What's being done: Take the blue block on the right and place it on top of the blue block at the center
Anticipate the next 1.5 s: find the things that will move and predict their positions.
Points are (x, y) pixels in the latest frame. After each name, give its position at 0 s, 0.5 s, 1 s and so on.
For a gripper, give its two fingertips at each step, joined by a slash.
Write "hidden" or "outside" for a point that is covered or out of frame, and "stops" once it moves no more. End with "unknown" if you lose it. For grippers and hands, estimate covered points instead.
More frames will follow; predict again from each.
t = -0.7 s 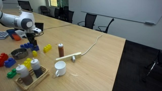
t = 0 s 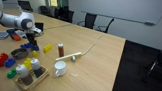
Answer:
gripper: (35, 48)/(31, 45) (35, 45)/(31, 42) (36, 40)/(32, 37) (36, 40)/(33, 37)

